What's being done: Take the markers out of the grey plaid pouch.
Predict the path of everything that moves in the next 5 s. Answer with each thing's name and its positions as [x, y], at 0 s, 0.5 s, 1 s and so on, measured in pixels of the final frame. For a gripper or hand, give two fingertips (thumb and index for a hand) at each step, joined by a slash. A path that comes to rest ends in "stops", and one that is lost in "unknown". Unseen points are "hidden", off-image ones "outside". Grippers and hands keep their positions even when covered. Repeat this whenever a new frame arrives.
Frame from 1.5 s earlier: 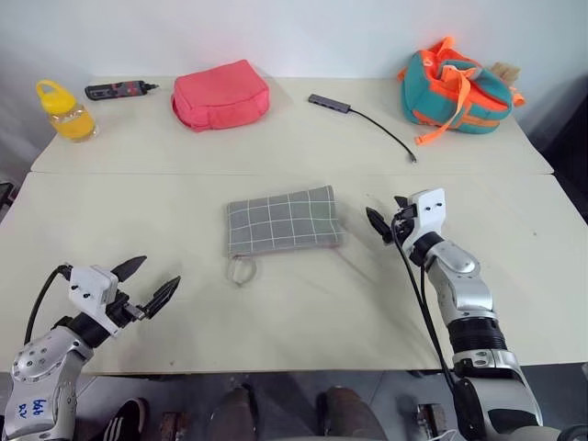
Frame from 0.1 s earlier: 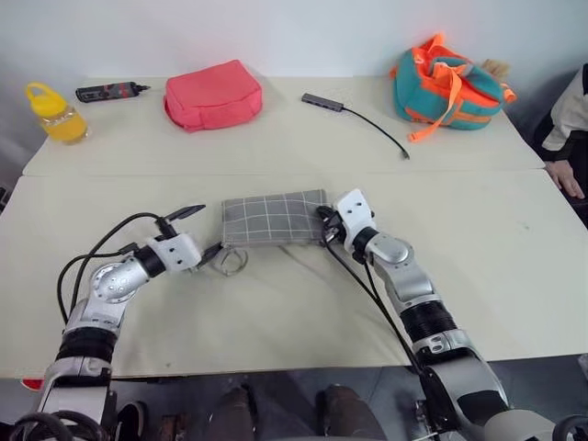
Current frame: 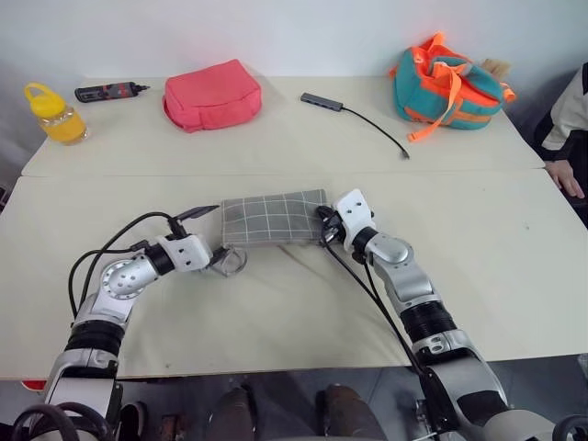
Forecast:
grey plaid pouch: [275, 219] [281, 215] [288, 212] [296, 208] [312, 217] [314, 219] [306, 217] [293, 214] [280, 212] [286, 213] [300, 217]
left gripper: [220, 206]/[231, 246] [234, 212]/[240, 242] [248, 219]/[249, 238] [263, 223]/[259, 232] [277, 231]/[273, 239] [279, 232]/[275, 241] [269, 231]/[266, 241] [256, 230]/[252, 241] [242, 228]/[238, 241] [249, 228]/[247, 239] [262, 227]/[263, 237]
right gripper: [316, 209]/[320, 219] [308, 221]/[307, 235] [299, 233]/[293, 251] [289, 248]/[281, 269] [274, 249]/[268, 263] [274, 250]/[271, 256] [298, 244]/[295, 249] [323, 237]/[318, 243] [349, 230]/[341, 238] [340, 224]/[333, 234] [319, 224]/[314, 231]
person's hand: [579, 181]/[583, 198] [581, 183]/[585, 199] [583, 185]/[586, 201] [585, 186]/[586, 203] [586, 187]/[586, 204] [585, 187]/[586, 204] [581, 184]/[585, 200] [575, 179]/[581, 195] [570, 174]/[577, 190] stops

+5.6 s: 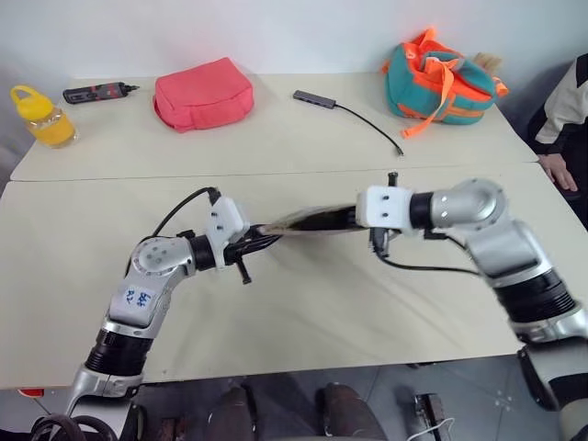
grey plaid pouch: [317, 221] [329, 224] [336, 232] [334, 229] [328, 231] [330, 231] [335, 229] [337, 224] [334, 230] stops
left gripper: [277, 227]/[283, 234] [295, 236]/[299, 241] [303, 244]/[306, 249] [303, 237]/[306, 241] [298, 243]/[301, 247] [302, 242]/[306, 245] [305, 232]/[309, 235] [310, 232]/[314, 235] [307, 233]/[311, 236] [311, 242]/[315, 245] [311, 244]/[315, 248]
right gripper: [294, 222]/[290, 227] [308, 226]/[305, 232] [314, 233]/[312, 240] [314, 228]/[311, 236] [308, 233]/[307, 243] [310, 229]/[310, 242] [314, 223]/[312, 235] [316, 225]/[316, 241] [314, 230]/[314, 244] stops

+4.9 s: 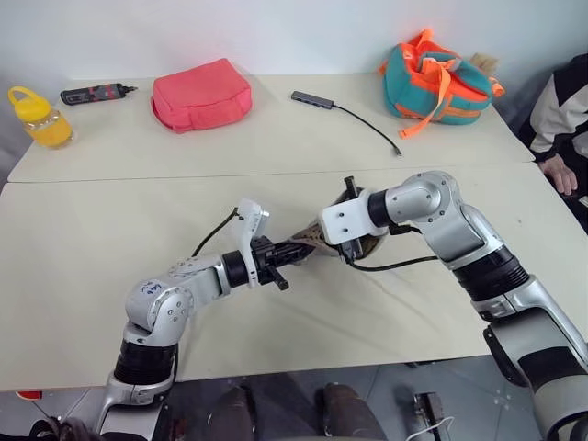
grey plaid pouch: [337, 229] [340, 233] [337, 229] [336, 237] [335, 254] [336, 254] [334, 250] [330, 240] [321, 224] [313, 198] [320, 208]
green highlighter marker: hidden hidden hidden hidden hidden hidden hidden [328, 213] [322, 180] [395, 207] [382, 214]
left gripper: [311, 243]/[316, 247] [307, 245]/[311, 249] [305, 240]/[309, 243] [314, 246]/[319, 250] [304, 255]/[308, 258] [307, 253]/[311, 256] [305, 250]/[309, 253] [298, 240]/[303, 244] [291, 228]/[296, 232] [285, 216]/[289, 219] [285, 225]/[289, 229]
right gripper: [315, 231]/[318, 244] [321, 234]/[319, 242] [315, 231]/[313, 236] [318, 239]/[318, 245] [316, 253]/[316, 261] [317, 253]/[317, 261] [323, 241]/[323, 249] [323, 205]/[320, 218] [317, 172]/[308, 191] [390, 203]/[388, 212] [385, 201]/[378, 227]

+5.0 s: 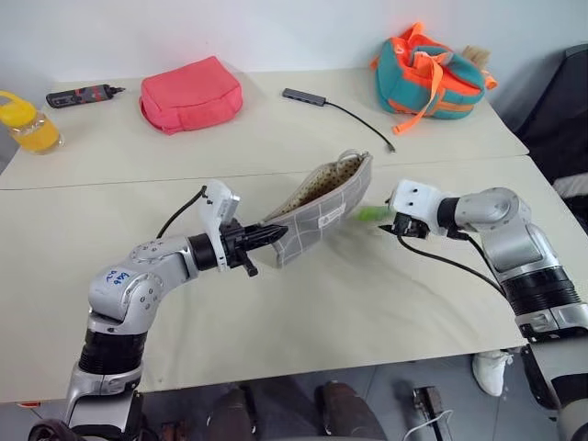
grey plaid pouch: [320, 208] [322, 214] [326, 223] [330, 230] [329, 234] [328, 235] [328, 235] [329, 227] [328, 215] [306, 201] [254, 178]
black marker with red cap: hidden hidden hidden hidden hidden hidden hidden hidden hidden [334, 209] [345, 205]
left gripper: [285, 225]/[289, 229] [282, 233]/[287, 237] [290, 235]/[295, 239] [298, 238]/[303, 242] [300, 241]/[305, 245] [302, 243]/[307, 247] [301, 244]/[306, 248] [299, 241]/[303, 245] [295, 232]/[300, 237] [268, 210]/[274, 216] [213, 183]/[219, 188]
right gripper: [385, 201]/[378, 227] [385, 124]/[374, 158] [337, 190]/[333, 202] [318, 224]/[317, 233] [312, 232]/[313, 245] [309, 234]/[312, 249] [310, 237]/[312, 249] [315, 233]/[315, 241] [320, 220]/[318, 228] [330, 204]/[327, 215] [352, 198]/[349, 212]

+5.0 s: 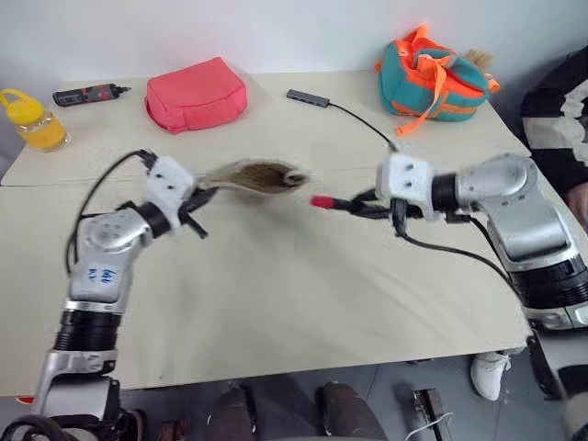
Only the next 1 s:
grey plaid pouch: [254, 178] [254, 188] [254, 198]
black marker with red cap: [345, 205] [352, 209] [358, 214]
left gripper: [213, 183]/[219, 188] [203, 192]/[221, 208] [193, 201]/[223, 228]
right gripper: [352, 198]/[349, 212] [349, 198]/[340, 222] [346, 198]/[332, 232]

